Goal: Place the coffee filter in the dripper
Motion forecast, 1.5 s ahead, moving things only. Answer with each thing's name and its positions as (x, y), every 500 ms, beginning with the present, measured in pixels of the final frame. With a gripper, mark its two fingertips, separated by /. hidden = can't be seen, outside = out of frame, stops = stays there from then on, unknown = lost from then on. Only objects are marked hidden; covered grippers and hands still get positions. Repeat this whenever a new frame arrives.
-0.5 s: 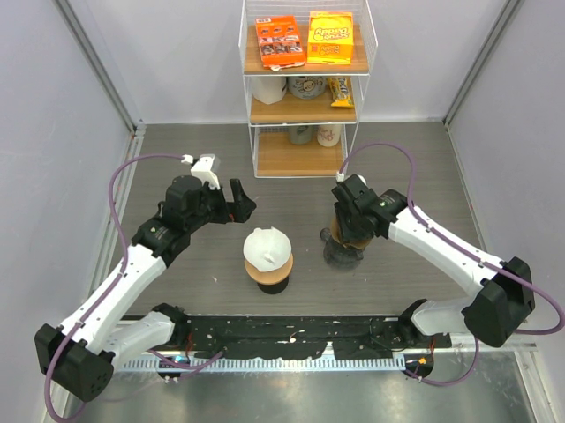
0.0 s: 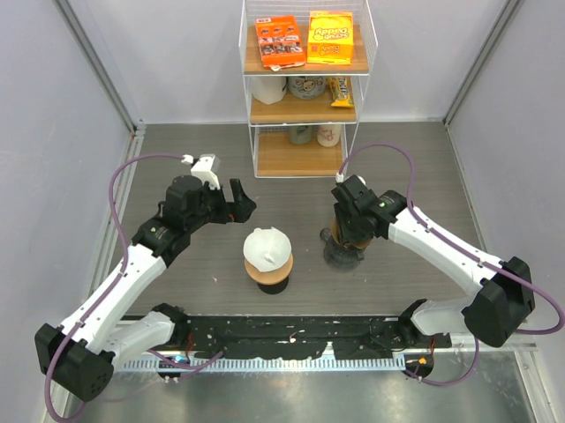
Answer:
robot's left gripper: (226, 202)/(254, 203) (227, 203)/(255, 204) (227, 203)/(255, 205) (200, 202)/(230, 197)
robot's right gripper: (344, 239)/(354, 237) (343, 230)/(354, 228) (348, 213)/(379, 210) (425, 197)/(458, 214)

